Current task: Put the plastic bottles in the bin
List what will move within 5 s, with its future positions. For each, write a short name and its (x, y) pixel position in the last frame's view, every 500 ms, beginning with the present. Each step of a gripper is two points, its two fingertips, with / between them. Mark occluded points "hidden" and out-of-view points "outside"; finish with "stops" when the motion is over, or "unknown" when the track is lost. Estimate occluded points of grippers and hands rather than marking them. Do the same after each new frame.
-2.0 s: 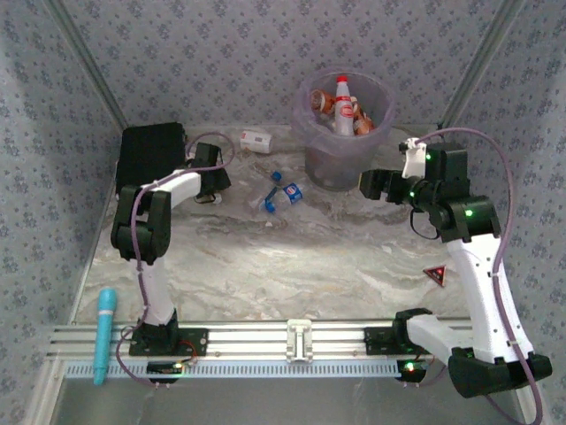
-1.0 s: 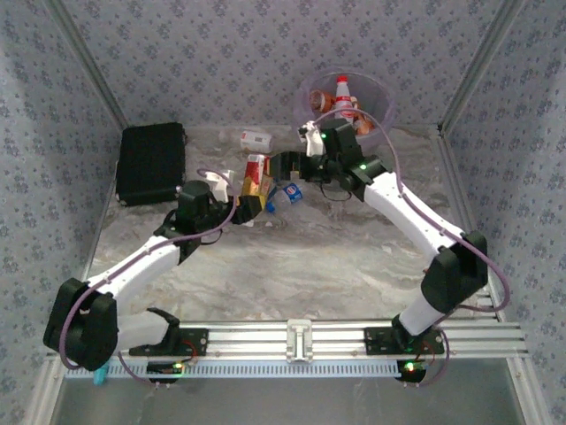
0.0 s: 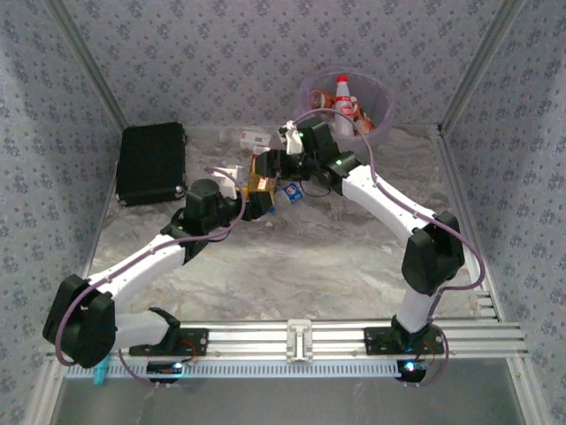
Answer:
amber bottle with red label: (262, 178) (296, 120) (362, 78) (344, 104) (333, 119) (326, 120) stops
robot's left gripper: (255, 191)/(271, 193) (240, 196)/(265, 198) (233, 206)/(259, 207) (229, 210)/(255, 210) (228, 211)/(254, 211) (227, 212)/(253, 211) (227, 212)/(253, 211) (223, 212)/(249, 210) (232, 191)/(258, 194) (227, 163)/(249, 151) (238, 161)/(247, 137)
robot's right gripper: (254, 167)/(270, 170) (285, 113)/(304, 109) (355, 68)/(378, 67) (332, 98)/(350, 95) (330, 118)/(348, 114) (325, 111)/(355, 106) (325, 100)/(340, 99) (321, 106)/(335, 105) (348, 113)/(374, 111) (365, 164)/(391, 165) (366, 173)/(392, 174)

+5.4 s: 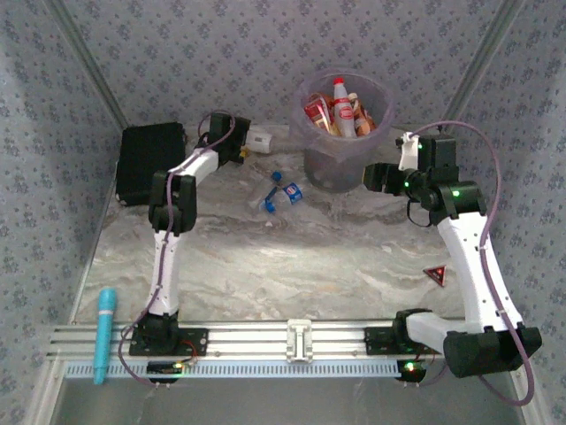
clear bottle with white label: (248, 140) (250, 137) (245, 148) (251, 157) (260, 166) (264, 169) (265, 163) (275, 143) (345, 87) (366, 94) (363, 116)
robot's left gripper: (244, 152)/(248, 128) (246, 147)/(248, 132) (240, 155)/(244, 141) (218, 156)/(226, 143) (243, 171)/(250, 162) (254, 169)/(259, 163) (254, 167)/(260, 160) (246, 164)/(256, 153) (228, 179)/(242, 169) (225, 185)/(241, 176) (226, 186)/(242, 177)
robot's right gripper: (369, 174)/(394, 176) (374, 172)/(400, 175) (376, 171)/(402, 173) (349, 170)/(373, 168) (280, 174)/(301, 165) (264, 184)/(281, 179) (267, 181)/(278, 179) (277, 163)/(289, 161) (341, 105)/(360, 103) (359, 116)/(379, 115) (364, 102)/(387, 101)

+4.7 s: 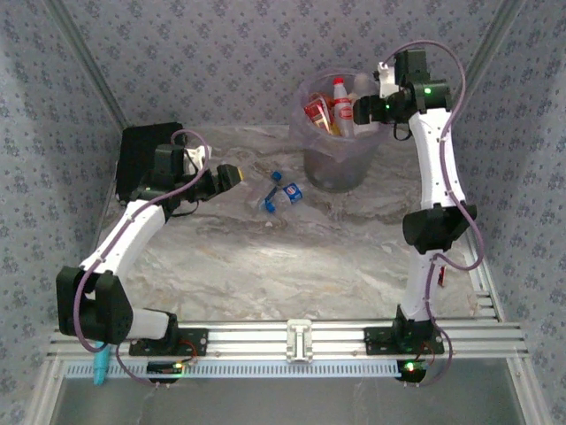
clear bottle with white label: (364, 106) (362, 121) (357, 124) (358, 124) (358, 124) (358, 124) (358, 124) (358, 124) (358, 124) (358, 124) hidden
water bottle with light blue label: (264, 191) (264, 191) (264, 191) (264, 191) (265, 191) (265, 190) (259, 185) (254, 166) (266, 158) (273, 159) (295, 133)
robot's left gripper: (225, 186)/(241, 177) (228, 186)/(245, 179) (238, 191)/(257, 187) (244, 197)/(266, 195) (247, 201)/(269, 201) (246, 202)/(267, 203) (248, 202)/(262, 203) (243, 181)/(256, 181) (261, 182)/(271, 185) (266, 182)/(277, 186) (257, 178)/(280, 188)
robot's right gripper: (359, 115)/(386, 114) (363, 96)/(384, 95) (359, 106)/(375, 105) (356, 107)/(376, 105) (368, 112)/(392, 109) (370, 154)/(393, 154) (368, 155)/(390, 156) (311, 152)/(331, 150) (264, 152)/(288, 153) (262, 151)/(276, 153) (274, 135)/(287, 136)

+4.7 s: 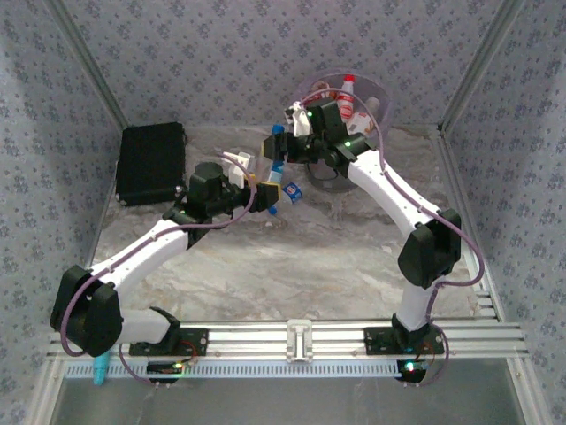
water bottle with light blue label: (274, 159) (310, 115) (348, 81) (341, 112) (338, 122) stops
robot's left gripper: (262, 180)/(279, 187) (250, 183)/(273, 192) (238, 203)/(263, 208) (236, 203)/(261, 208) (235, 202)/(261, 208) (237, 204)/(262, 209) (244, 209)/(268, 215) (256, 198)/(281, 208) (270, 193)/(291, 204) (275, 201)/(290, 210) (274, 201)/(285, 207)
robot's right gripper: (263, 150)/(276, 151) (300, 106)/(314, 107) (339, 68)/(357, 69) (330, 108)/(347, 106) (321, 119)/(345, 113) (335, 99)/(353, 97) (329, 110)/(344, 109) (349, 115)/(380, 115) (373, 161)/(405, 164) (379, 174)/(412, 179) (382, 175)/(414, 180)

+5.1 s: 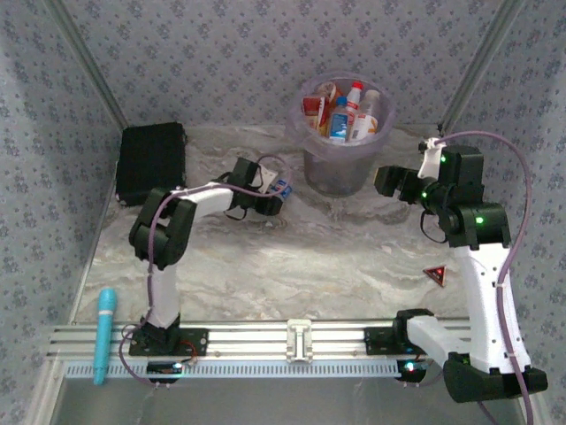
clear Pepsi bottle: (279, 191) (269, 184) (279, 189) (281, 189) (307, 155) (350, 99) (368, 111) (357, 130) stops
robot's left gripper: (268, 202)/(279, 207) (254, 192)/(264, 195) (274, 201)/(282, 209) (274, 201)/(282, 209) (267, 191)/(285, 206) (250, 196)/(272, 206) (239, 201)/(262, 205) (237, 200)/(260, 205) (235, 201)/(259, 205) stops
robot's right gripper: (381, 174)/(412, 180) (312, 169)/(339, 168) (278, 166)/(303, 170) (278, 167)/(293, 170) (281, 156)/(295, 157) (356, 76)/(374, 76) (370, 86)/(388, 88) (353, 113)/(370, 115) (362, 89)/(386, 90) (359, 114)/(373, 116) (377, 93)/(399, 97)

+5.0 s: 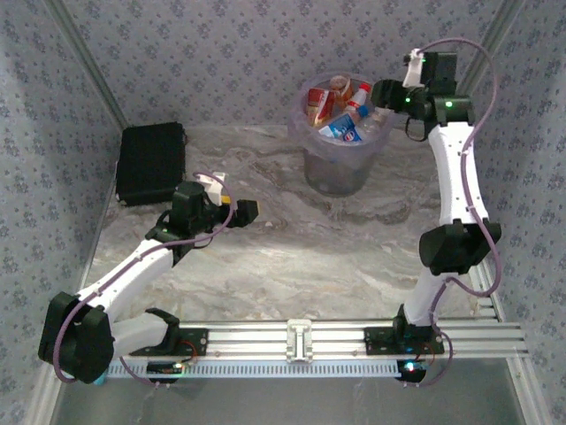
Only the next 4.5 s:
amber bottle with red label: (318, 111) (318, 111) (279, 117) (251, 120) stops
clear bottle with white label: (365, 129) (365, 129) (324, 138) (295, 143) stops
water bottle with light blue label: (341, 125) (341, 125) (300, 132) (266, 136) stops
clear Pepsi bottle: (357, 134) (357, 134) (315, 143) (279, 147) stops
translucent bin with purple liner: (341, 133) (341, 133) (302, 138) (272, 143) stops
white bottle with red cap: (350, 110) (350, 110) (313, 114) (285, 121) stops
robot's left gripper: (232, 200)/(256, 203) (196, 208)/(224, 203) (171, 215)/(200, 204) (170, 217)/(198, 206) (156, 212)/(186, 202) (157, 212)/(187, 204) (155, 204)/(185, 198) stops
robot's right gripper: (377, 93)/(398, 98) (366, 104)/(390, 112) (328, 118)/(350, 124) (305, 123)/(330, 127) (374, 157)/(406, 159) (382, 206)/(413, 209) (382, 200)/(412, 202) (376, 204)/(406, 205) stops

